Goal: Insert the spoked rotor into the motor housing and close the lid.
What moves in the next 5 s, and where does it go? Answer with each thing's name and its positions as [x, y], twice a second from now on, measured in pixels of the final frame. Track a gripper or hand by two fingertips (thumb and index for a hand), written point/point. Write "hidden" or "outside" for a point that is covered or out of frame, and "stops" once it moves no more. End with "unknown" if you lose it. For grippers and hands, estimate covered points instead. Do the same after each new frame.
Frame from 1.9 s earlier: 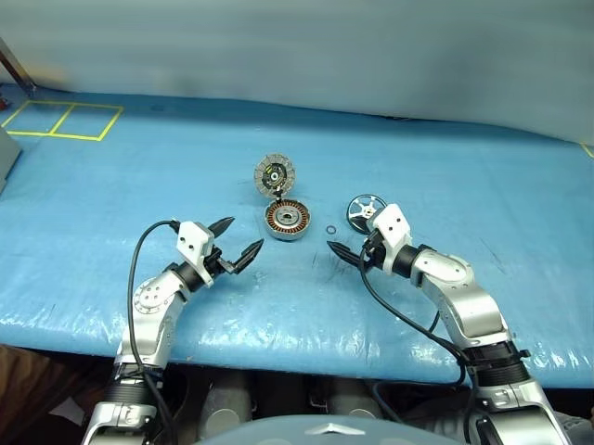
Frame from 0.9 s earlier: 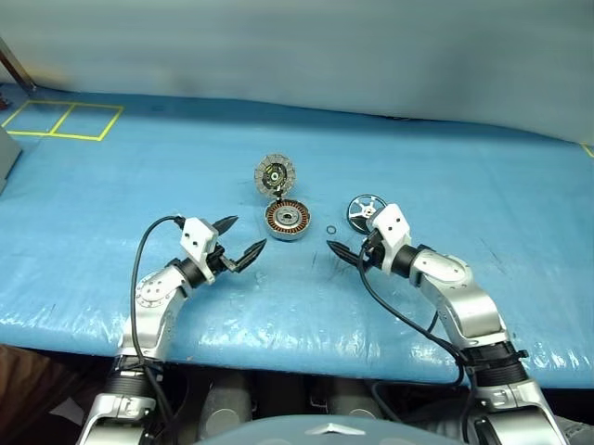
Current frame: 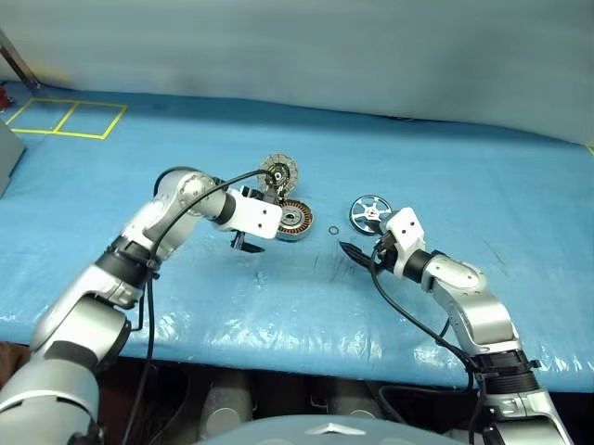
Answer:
round motor housing with copper coils: [289, 220] [289, 220] [289, 220] [292, 220] [295, 235] [299, 254] [298, 259] stops
round gray motor lid: [277, 175] [277, 175] [279, 175] [282, 175] [288, 187] [296, 205] stops
left gripper: [264, 197]/[265, 249] [278, 201]/[263, 240] [289, 203]/[270, 239] [291, 204]/[284, 239] [294, 217]/[287, 253] [299, 235]/[290, 272] [299, 238]/[283, 277] [278, 238]/[273, 272] [252, 238]/[264, 265] [235, 238]/[257, 261] [235, 238]/[257, 261]
right gripper: [339, 242]/[367, 222] [343, 247]/[368, 224] [343, 251]/[368, 228] [346, 250]/[370, 228] [348, 249]/[375, 229] [348, 245]/[376, 227] [348, 245]/[375, 227] [336, 242]/[363, 225] [322, 238]/[347, 223] [316, 230]/[336, 220] [332, 234]/[337, 231]

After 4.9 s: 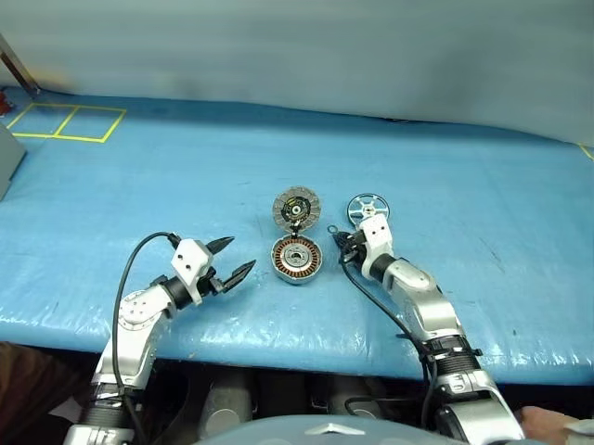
small black ring washer: [332, 229] [331, 228] [328, 227] [326, 226] [332, 232] [325, 243] [305, 254] [298, 259] stops
left gripper: [234, 237]/[256, 261] [237, 239]/[259, 261] [239, 240]/[260, 262] [239, 241]/[260, 263] [242, 243]/[262, 265] [249, 247]/[267, 272] stops
right gripper: [332, 234]/[337, 231] [329, 234]/[335, 230] [325, 231]/[332, 227] [318, 228]/[330, 222] [325, 234]/[334, 228] [321, 245]/[326, 239] [302, 257]/[308, 248] [294, 261]/[300, 251] stops
human hand: [523, 422]/[519, 412] [523, 423]/[519, 414] [521, 420]/[517, 411] [519, 416]/[514, 406] [522, 425]/[517, 416] [529, 431]/[524, 421] [529, 428]/[524, 418] [527, 410]/[524, 398] [527, 367]/[529, 354] [524, 327]/[530, 312] [516, 327]/[520, 312]

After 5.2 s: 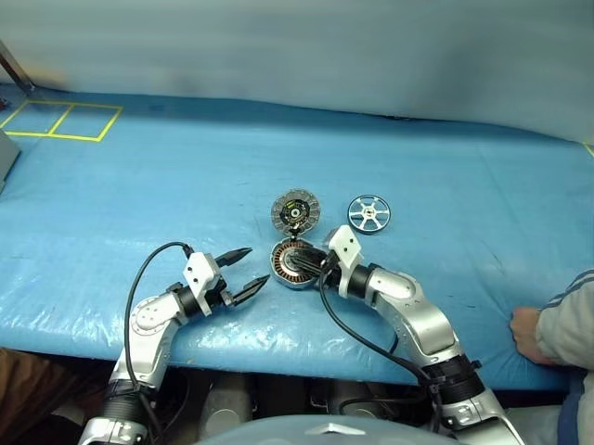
right gripper: [291, 259]/[298, 249] [293, 252]/[297, 248] [292, 256]/[296, 252] [292, 256]/[295, 252] [292, 254]/[296, 251] [299, 246]/[303, 241] [327, 232]/[334, 224] [355, 218]/[365, 206] [368, 225]/[378, 214] [369, 224]/[374, 221] [363, 229]/[368, 225]

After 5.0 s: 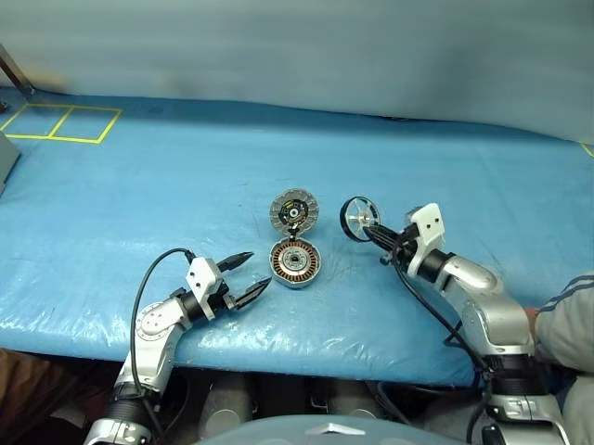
round gray motor lid: [295, 211] [295, 211] [295, 211] [295, 211] [295, 211] [295, 211] [295, 211] [297, 211] [304, 222] [309, 248] [309, 253]
silver spoked rotor: [360, 219] [319, 242] [303, 252] [297, 258] stops
left gripper: [254, 253]/[272, 277] [254, 255]/[272, 280] [256, 256]/[274, 281] [255, 256]/[273, 281] [250, 244]/[266, 265] [243, 224]/[257, 238] [236, 203]/[248, 210] [271, 187]/[276, 190] [308, 200]/[311, 203] [310, 240]/[312, 243] [287, 243]/[289, 245]
right gripper: [363, 229]/[368, 225] [327, 251]/[330, 245] [311, 260]/[314, 255] [305, 268]/[315, 251] [303, 264]/[313, 246] [304, 253]/[311, 242] [305, 242]/[309, 238] [318, 239]/[320, 237] [343, 234]/[345, 231] [352, 224]/[355, 221] [334, 228]/[337, 225]
human hand: [515, 327]/[521, 312] [517, 337]/[522, 321] [526, 366]/[533, 350] [544, 379]/[550, 360] [539, 396]/[543, 378] [531, 401]/[534, 385] [523, 407]/[524, 393] [522, 400]/[526, 387] [532, 401]/[536, 386] [535, 395]/[540, 381] [573, 347]/[568, 334]

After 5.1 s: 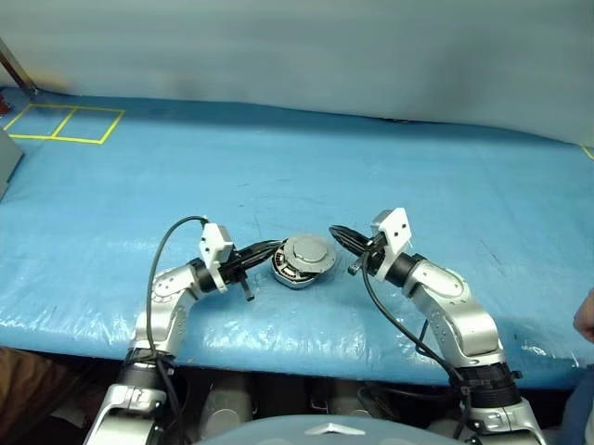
round gray motor lid: [309, 253] [309, 253] [308, 253] [302, 246] [284, 216] [288, 215] [290, 215] [290, 221] [299, 247] [299, 254] [299, 254]
left gripper: [281, 241]/[283, 244] [269, 249]/[271, 252] [267, 255]/[269, 258] [268, 256]/[270, 258] [267, 254]/[269, 257] [244, 230]/[248, 232] [230, 197]/[233, 198] [291, 197]/[294, 201] [317, 241]/[318, 246] [299, 242]/[300, 246] [278, 256]/[280, 259]
right gripper: [329, 229]/[332, 226] [322, 242]/[327, 234] [323, 248]/[331, 235] [346, 231]/[356, 222] [355, 223]/[366, 217] [350, 223]/[361, 218] [347, 226]/[358, 220] [358, 226]/[370, 220] [364, 220]/[377, 213] [341, 223]/[352, 215] [308, 246]/[324, 229]
human hand: [583, 336]/[575, 323] [446, 280]/[433, 277] [301, 240]/[281, 246] [294, 230]/[271, 234] [284, 195]/[275, 196] outside outside [575, 417]/[571, 403] [564, 426]/[562, 408] [547, 423]/[541, 409] [535, 420]/[530, 407]

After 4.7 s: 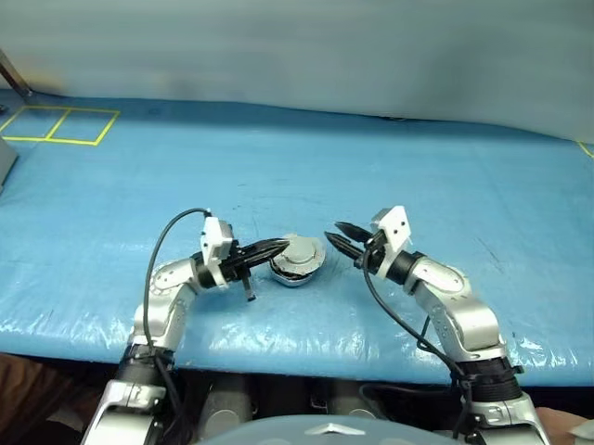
round motor housing with copper coils: [296, 262] [294, 262] [293, 261] [291, 261] [290, 258] [289, 256] [284, 255] stops
round gray motor lid: [299, 254] [300, 255] [298, 255] [295, 255] [291, 252] [289, 251] [284, 251] stops
left gripper: [288, 240]/[290, 243] [272, 266]/[274, 269] [265, 280]/[267, 283] [264, 286]/[265, 288] [263, 281]/[265, 284] [263, 273]/[265, 276] stops
right gripper: [324, 232]/[335, 223] [297, 256]/[316, 232] [286, 264]/[306, 237] [284, 263]/[303, 238] [279, 260]/[298, 235] [276, 258]/[294, 235] [271, 258]/[290, 235] stops
human hand: [541, 425]/[536, 412] [530, 417]/[527, 404] [524, 416]/[523, 401] [521, 419]/[523, 401] [521, 419]/[523, 402] [521, 428]/[522, 412] [517, 419]/[520, 402] [522, 423]/[523, 407] [525, 425]/[524, 411] stops

